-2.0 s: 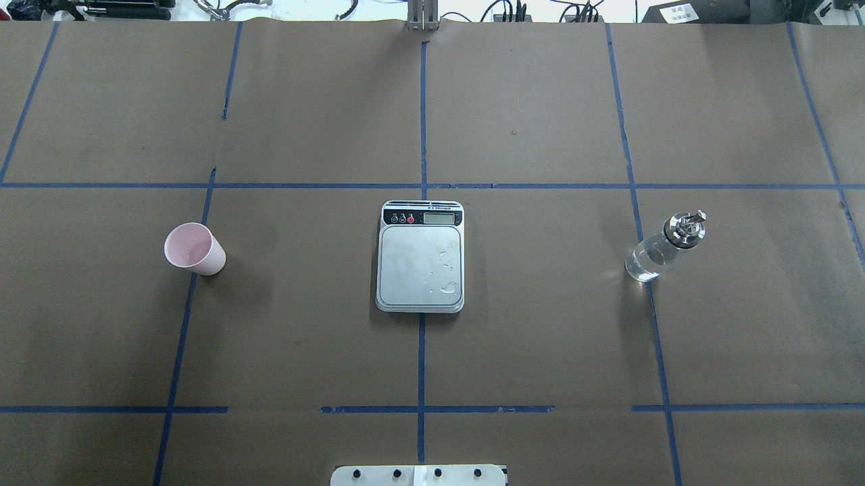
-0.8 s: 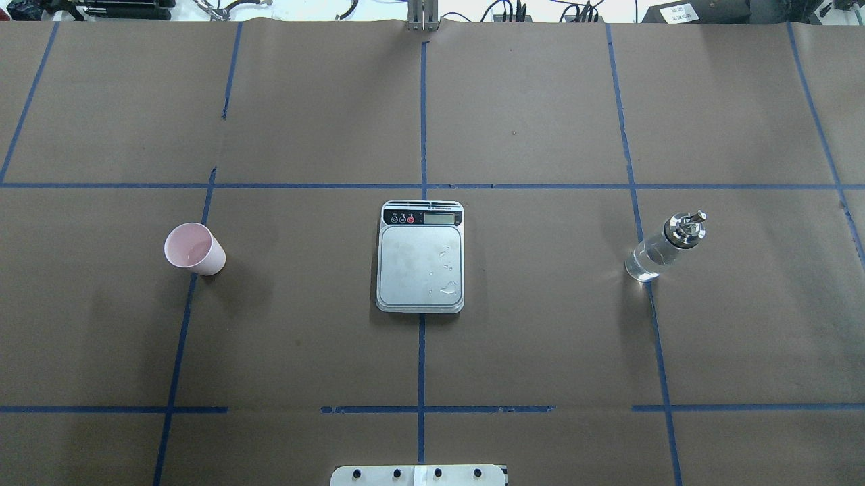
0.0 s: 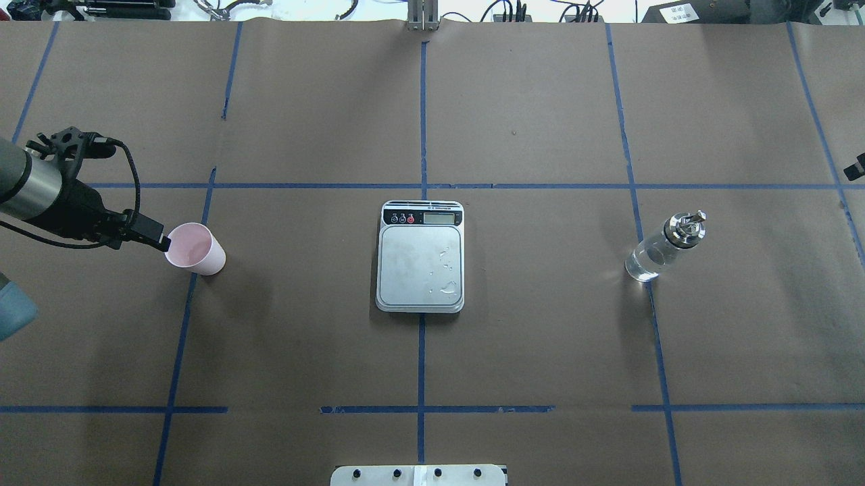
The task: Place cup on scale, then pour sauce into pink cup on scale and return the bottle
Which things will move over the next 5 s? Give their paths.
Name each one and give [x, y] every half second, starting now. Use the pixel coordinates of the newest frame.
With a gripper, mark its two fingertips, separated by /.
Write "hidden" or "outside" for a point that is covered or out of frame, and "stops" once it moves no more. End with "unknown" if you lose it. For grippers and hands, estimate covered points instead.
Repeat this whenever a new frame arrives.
pink cup: [195, 250] [195, 250] [196, 249] [229, 232] [298, 222] [392, 237] [418, 248] stops
robot's left gripper: [125, 249]/[169, 251] [141, 260]/[184, 261] [161, 257]/[198, 258] [189, 256]/[195, 256] [287, 230]/[289, 229] [379, 251]/[381, 251] [399, 259]/[400, 259] [394, 265]/[409, 261] [385, 261]/[416, 253] [360, 256]/[393, 247] [355, 252]/[389, 243]
robot's right gripper: [848, 176]/outside [846, 181]/outside [844, 185]/outside [834, 183]/outside [816, 188]/[853, 174] [803, 189]/[838, 175] [801, 191]/[836, 177] [800, 192]/[835, 177] [793, 190]/[827, 175] [760, 230]/[791, 213] [738, 263]/[761, 241]

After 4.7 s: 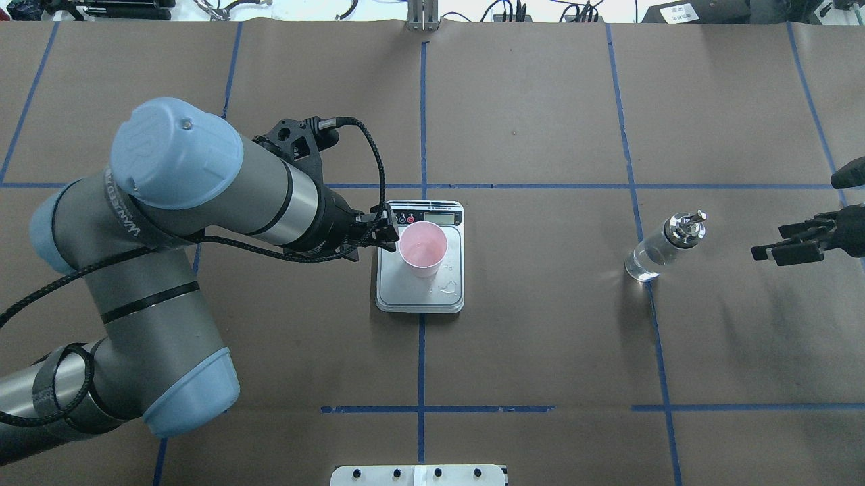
robot's left gripper: [357, 256]/[392, 247] [347, 237]/[382, 227] [334, 210]/[368, 200] [330, 203]/[365, 192] [330, 200]/[365, 189] [329, 200]/[365, 189] [324, 196]/[362, 185] [321, 192]/[359, 180] [320, 191]/[358, 179] [319, 190]/[357, 178] [295, 177]/[334, 166]
robot's right gripper: [752, 252]/[779, 232] [715, 261]/[737, 238] [670, 278]/[696, 252] [677, 305]/[707, 282] [696, 296]/[733, 280] [669, 315]/[711, 297] [652, 317]/[699, 299] [650, 288]/[700, 277] [652, 272]/[703, 268] [645, 261]/[697, 260] [640, 256]/[693, 256]

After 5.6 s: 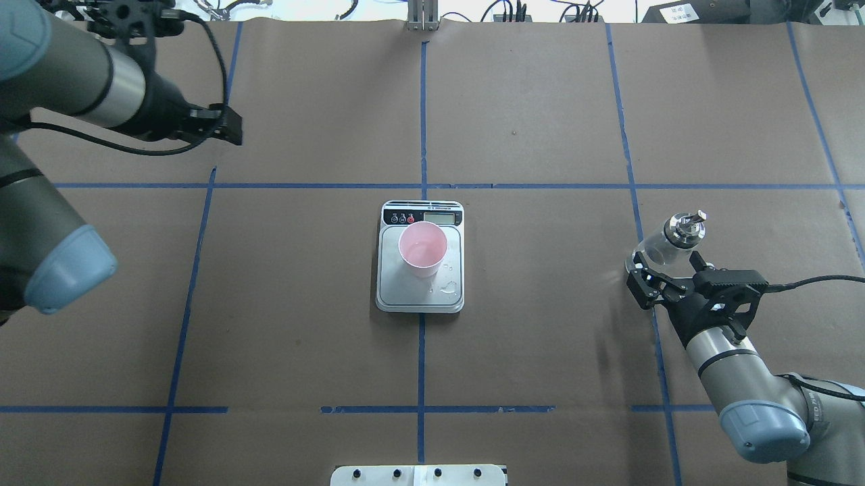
clear glass bottle with metal spout: [664, 247] [664, 247] [664, 247] [665, 247] [668, 242] [651, 229] [625, 211] [603, 198] [571, 197] [549, 196] [536, 208]
robot's left gripper: [194, 141]/[233, 143] [99, 132]/[140, 142] [78, 134]/[120, 146] [73, 135]/[115, 148] [59, 129]/[102, 143] [24, 116]/[69, 134] [21, 115]/[66, 133] [22, 117]/[67, 134] [23, 119]/[68, 136] [20, 122]/[64, 140] [19, 124]/[63, 141]
robot's right gripper: [638, 255]/[690, 254] [634, 251]/[684, 251] [629, 247]/[679, 247] [633, 246]/[678, 246] [637, 241]/[672, 241] [630, 228]/[668, 224] [598, 210]/[637, 202] [585, 200]/[624, 193] [550, 200]/[589, 192] [542, 205]/[578, 191] [539, 214]/[567, 193]

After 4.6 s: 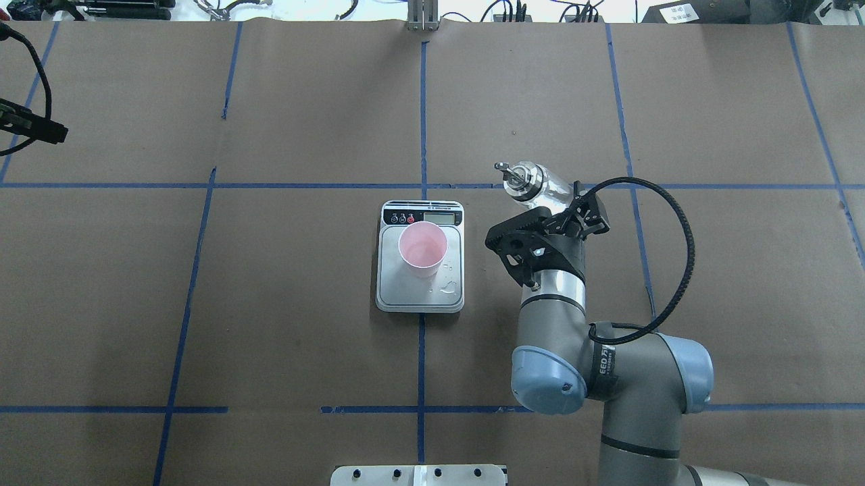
clear glass bottle with metal spout: [546, 196] [534, 210] [528, 216] [526, 217] [526, 216] [526, 212] [527, 207] [527, 203] stops
robot's right gripper: [542, 204]/[576, 188] [539, 214]/[564, 192] [538, 216]/[553, 192] [538, 217]/[548, 191] [541, 212]/[545, 187] [545, 207]/[542, 181] [548, 201]/[541, 176] [550, 197]/[540, 172] [549, 192]/[539, 168] [548, 191]/[539, 166] [549, 196]/[546, 171]

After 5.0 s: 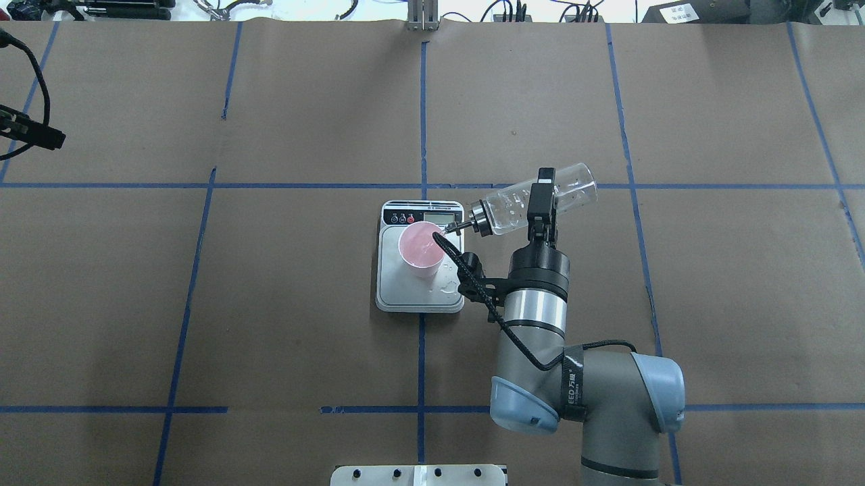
clear glass bottle with metal spout: [531, 201] [532, 207] [532, 212] [534, 217] [542, 226] [585, 234] [629, 241] [649, 245] stops
robot's right gripper: [549, 197]/[547, 171] [546, 205]/[555, 179] [539, 214]/[561, 192] [531, 219]/[560, 200] [529, 228]/[565, 215] [560, 234]/[598, 229] [607, 238]/[644, 238] [621, 239]/[657, 239] stops

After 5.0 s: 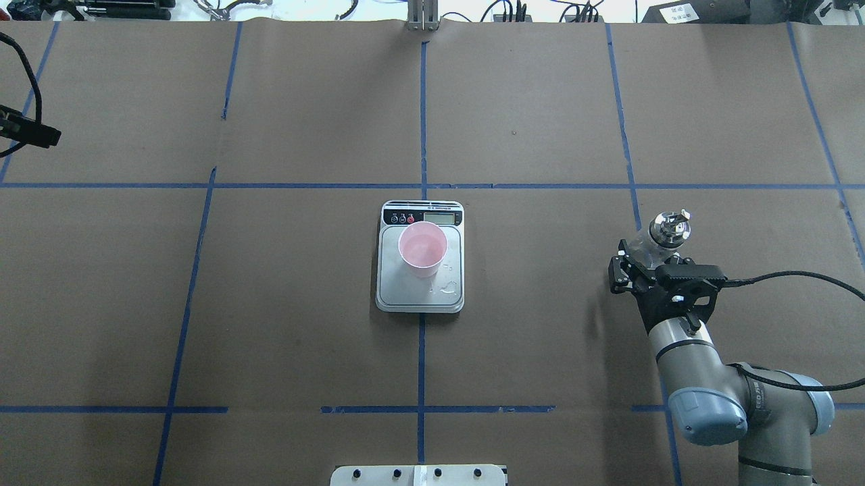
robot's left gripper: [8, 123]/[57, 143] [8, 123]/[57, 143] [8, 123]/[57, 143] [8, 122]/[57, 142] [8, 123]/[57, 143] [8, 123]/[57, 143] [9, 125]/[57, 145] [8, 127]/[57, 147] [10, 129]/[60, 149] [15, 138]/[62, 157] outside
robot's right gripper: [624, 243]/[659, 243] [623, 245]/[665, 245] [618, 245]/[669, 246] [620, 250]/[671, 251] [625, 277]/[676, 275] [669, 295]/[718, 291] [703, 295]/[751, 287] [718, 238]/[766, 230] [706, 130]/[754, 122] [785, 74]/[835, 61] outside

